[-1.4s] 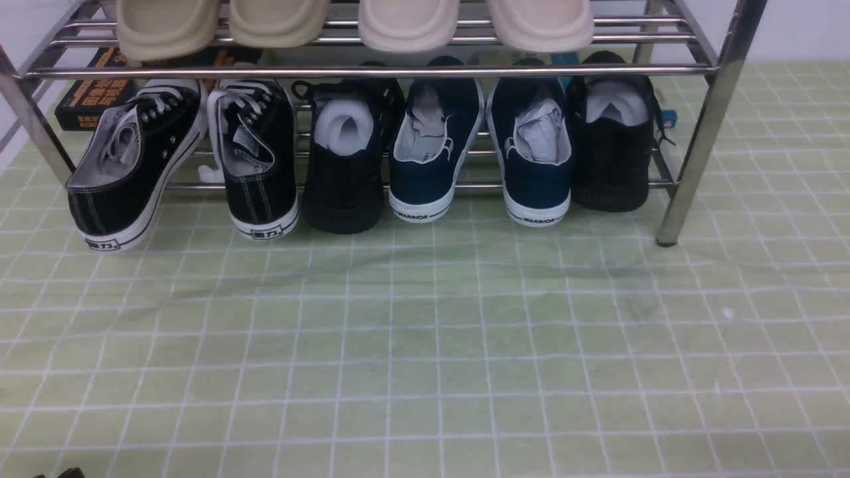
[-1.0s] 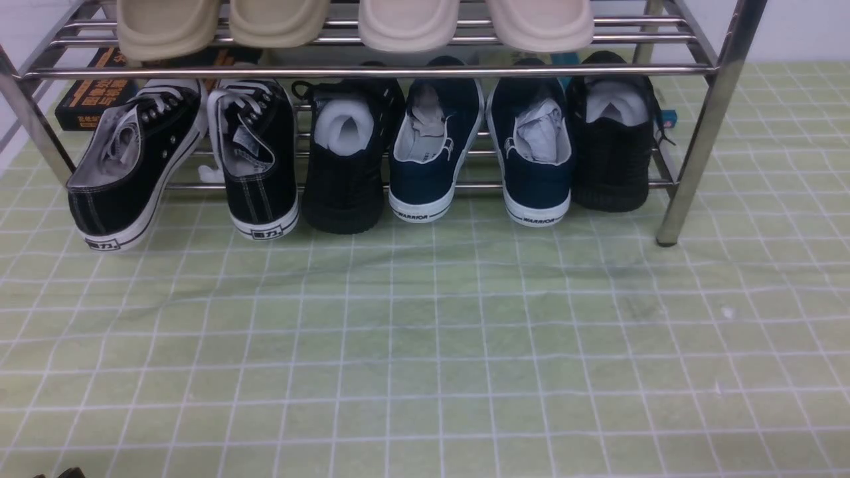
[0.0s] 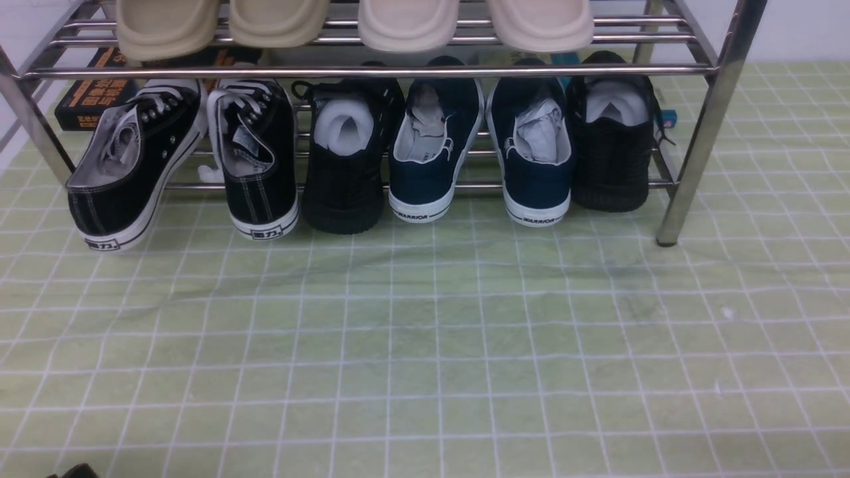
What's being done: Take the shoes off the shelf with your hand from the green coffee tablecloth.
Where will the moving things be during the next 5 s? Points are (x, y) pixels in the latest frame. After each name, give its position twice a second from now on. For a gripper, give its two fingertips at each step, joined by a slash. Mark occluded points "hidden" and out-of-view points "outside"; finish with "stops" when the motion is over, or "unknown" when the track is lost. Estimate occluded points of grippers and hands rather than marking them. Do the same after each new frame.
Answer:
black canvas sneaker with white laces: (137, 163) (137, 163) (137, 163) (137, 163) (137, 163) (137, 163) (137, 163) (96, 195) (95, 346) (233, 382) (326, 369)
robot's left gripper: outside outside/(116, 471) (18, 393)/(18, 393) (43, 259)/(43, 259) (122, 213)/(125, 212) (113, 150)/(157, 153) (130, 178)/(172, 183) (115, 193)/(116, 193) (93, 307)/(94, 306) (245, 361)/(246, 361) (363, 373)/(364, 373)

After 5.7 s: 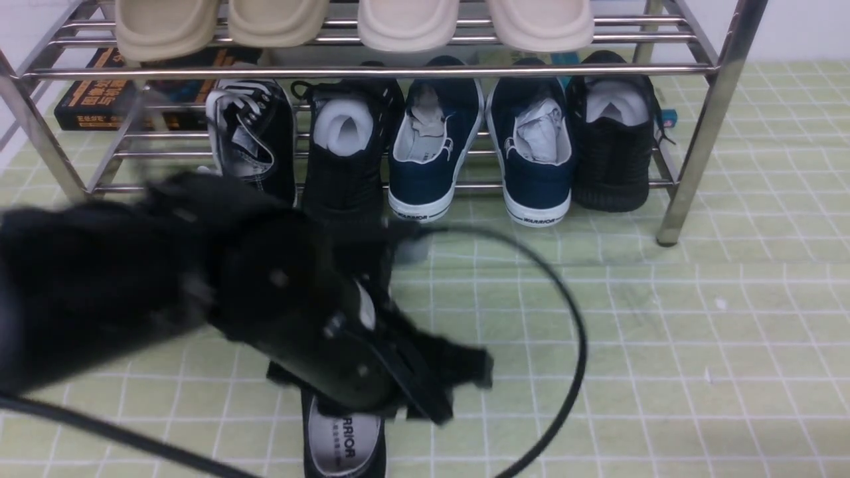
black canvas sneaker with white laces: (254, 159) (254, 159) (254, 159) (254, 159) (252, 165) (245, 200) (354, 274) (498, 349) (479, 363) (471, 362) (469, 365)
robot's left gripper: (400, 408)/(450, 409) (167, 193)/(169, 193) (186, 173)/(197, 169) (182, 153)/(232, 142) (213, 167)/(242, 161) (194, 188)/(195, 188) (281, 286)/(282, 286) (474, 344)/(475, 344) (443, 339)/(445, 338) (455, 382)/(461, 381) (402, 349)/(452, 337)

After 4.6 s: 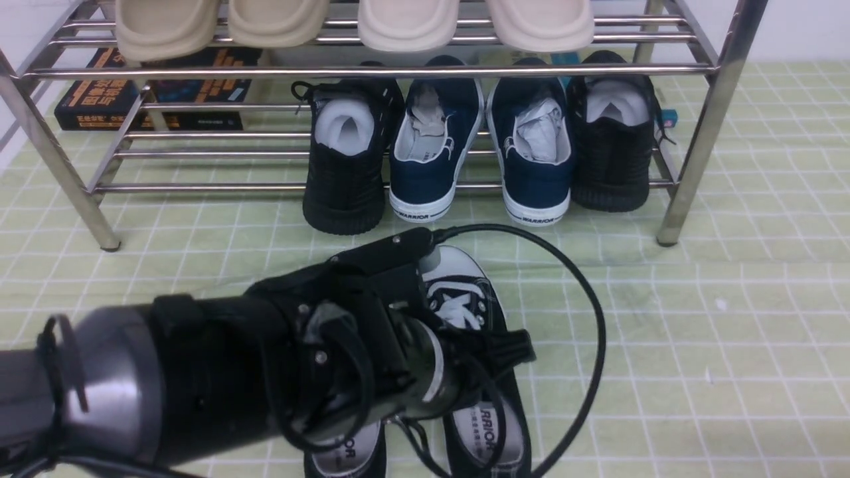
robot's left gripper: (453, 384)/(468, 380) (335, 270)/(388, 262) (59, 209)/(61, 209) (302, 438)/(304, 439) (271, 413)/(275, 414) (116, 370)/(121, 371) outside outside stops

